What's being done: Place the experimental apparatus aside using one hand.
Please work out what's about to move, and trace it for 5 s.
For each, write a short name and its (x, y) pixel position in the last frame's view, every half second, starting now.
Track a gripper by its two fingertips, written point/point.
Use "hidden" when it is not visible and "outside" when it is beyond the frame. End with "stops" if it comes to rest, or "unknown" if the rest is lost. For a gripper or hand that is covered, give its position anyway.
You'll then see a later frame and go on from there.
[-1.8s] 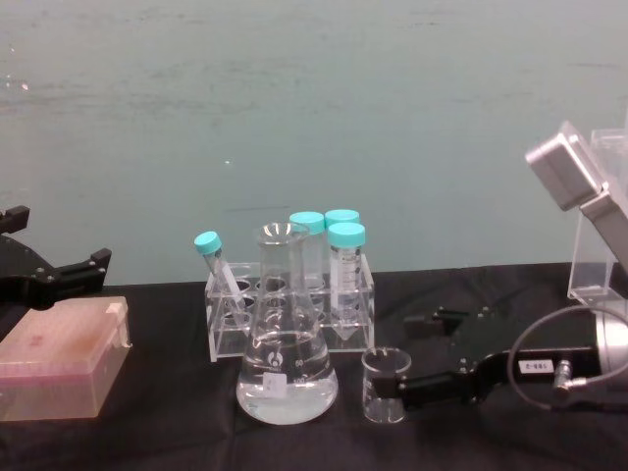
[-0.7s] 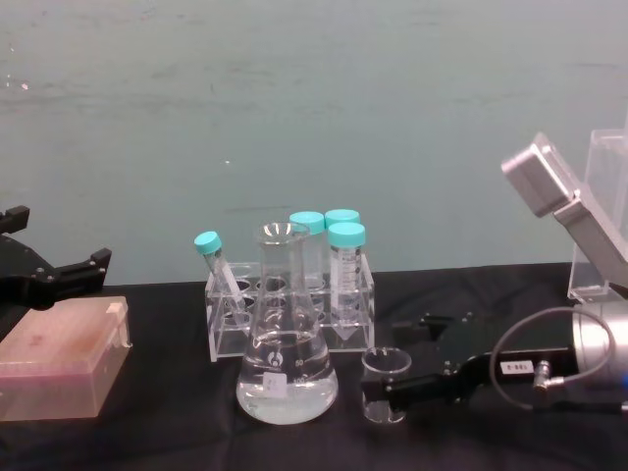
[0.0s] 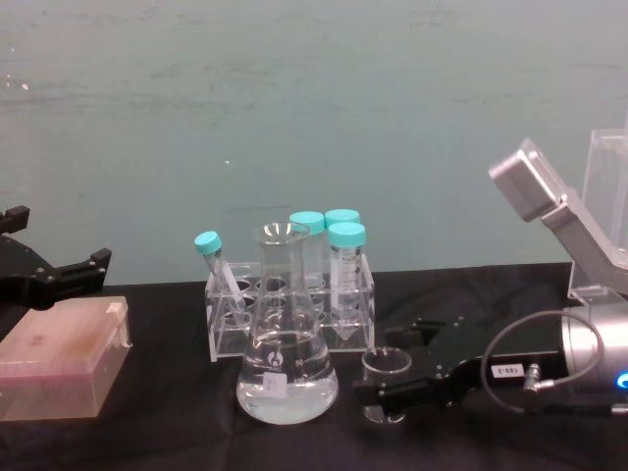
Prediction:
small glass beaker: (386, 385) (386, 385) (386, 385) (386, 385) (386, 385) (386, 384) (387, 383) (391, 373) (404, 352) (431, 318) (453, 291)
robot's right gripper: (359, 388)/(388, 336) (354, 388)/(384, 335) (353, 388)/(383, 336) (353, 388)/(384, 335) (354, 384)/(381, 338) (359, 374)/(375, 347) (359, 374)/(375, 347) (363, 368)/(379, 339) (371, 349)/(390, 320) (406, 306)/(429, 280) (424, 279)/(451, 257)

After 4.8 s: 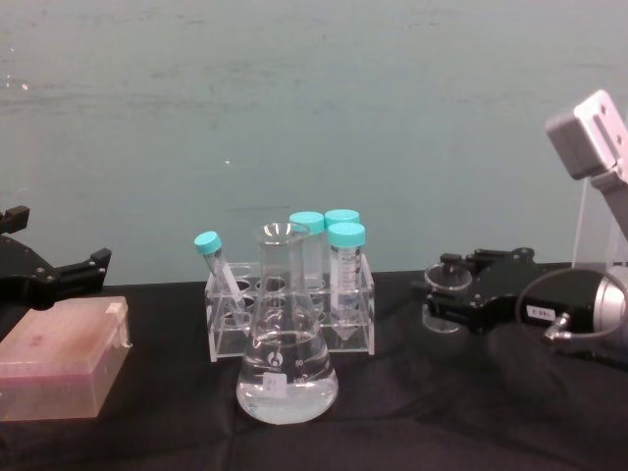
small glass beaker: (446, 298) (465, 280) (487, 274) (507, 270) (518, 270) (529, 269) (541, 267) (548, 271) (554, 276) (555, 280) (554, 285)
robot's right gripper: (417, 288)/(443, 264) (438, 268)/(467, 248) (462, 260)/(495, 243) (483, 256)/(516, 240) (495, 256)/(530, 241) (513, 252)/(548, 238) (515, 255)/(549, 240) (521, 257)/(556, 243) (528, 263)/(563, 249) (528, 267)/(563, 252) (528, 270)/(562, 256)

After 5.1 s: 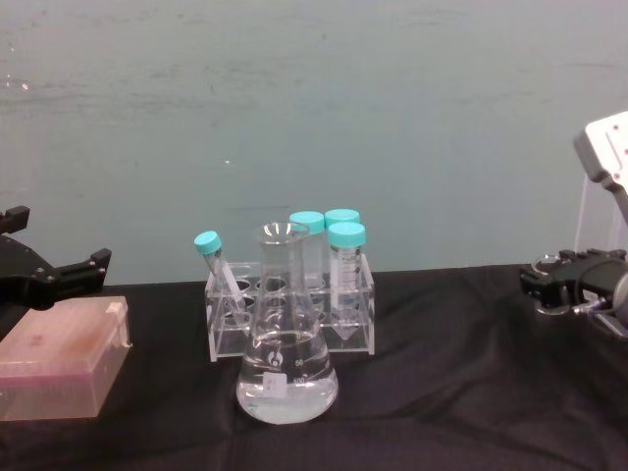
small glass beaker: (553, 286) (552, 287) (551, 289) (550, 292) (548, 298) stops
robot's right gripper: (528, 271)/(562, 257) (527, 277)/(561, 264) (527, 277)/(561, 263) (527, 277)/(561, 263) (516, 281)/(572, 258) (513, 283)/(576, 257) (513, 283)/(576, 257) (506, 264)/(569, 234) (479, 240)/(541, 207) (444, 230)/(503, 197) (407, 245)/(462, 210)

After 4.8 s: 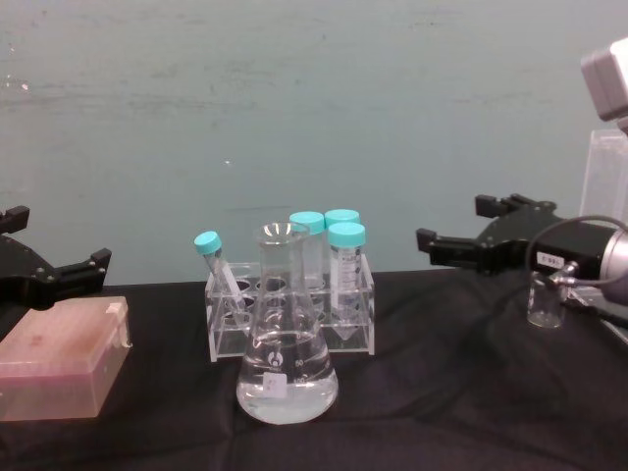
robot's right gripper: (421, 237)/(478, 203) (389, 256)/(441, 219) (357, 275)/(404, 234) (337, 290)/(381, 244) (327, 292)/(368, 246) (314, 287)/(352, 240) (301, 284)/(338, 238) (286, 288)/(321, 241) (275, 290)/(310, 242) (265, 290)/(301, 242) (257, 290)/(294, 242)

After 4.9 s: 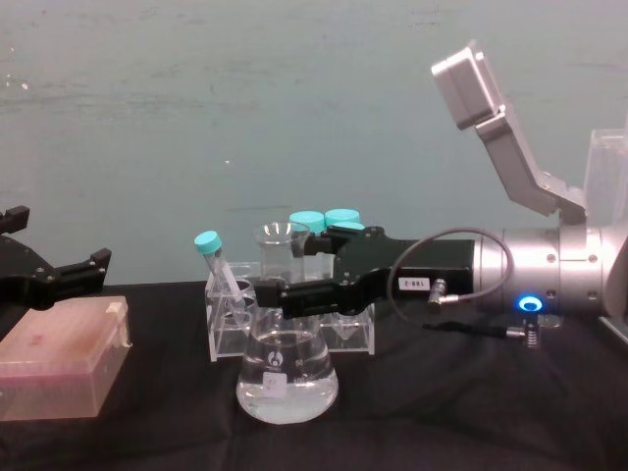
conical glass flask with clear liquid: (286, 332) (286, 332) (286, 332) (286, 332) (286, 332) (286, 332) (286, 329) (286, 327) (295, 316) (312, 301) (328, 285)
robot's right gripper: (258, 289)/(295, 242) (251, 290)/(288, 242) (245, 291)/(283, 243) (246, 291)/(284, 243) (246, 291)/(284, 243) (251, 282)/(275, 251) (255, 277)/(273, 255) (256, 276)/(273, 253) (260, 260)/(279, 237) (281, 241)/(300, 219) (301, 225)/(321, 204)

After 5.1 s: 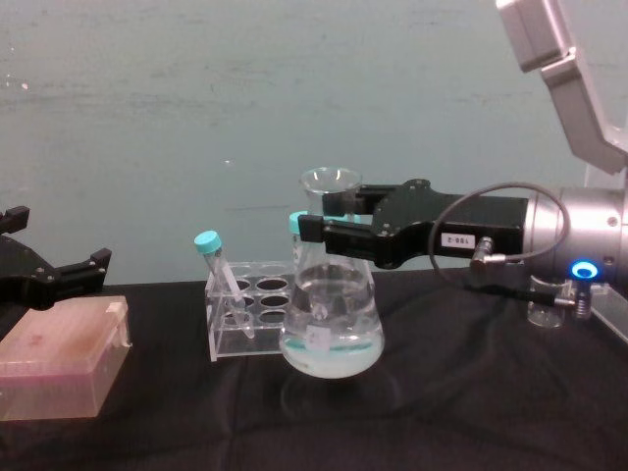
conical glass flask with clear liquid: (332, 282) (359, 276) (397, 275) (447, 267) (476, 268) (507, 271) (540, 277) (561, 282) (576, 289) (581, 298) (583, 298)
robot's right gripper: (305, 222)/(325, 201) (333, 214)/(353, 194) (370, 213)/(391, 194) (425, 205)/(448, 189) (455, 204)/(480, 190) (485, 207)/(510, 193) (522, 214)/(548, 201) (544, 221)/(570, 208) (558, 227)/(585, 214) (564, 237)/(591, 225) (565, 235)/(592, 224)

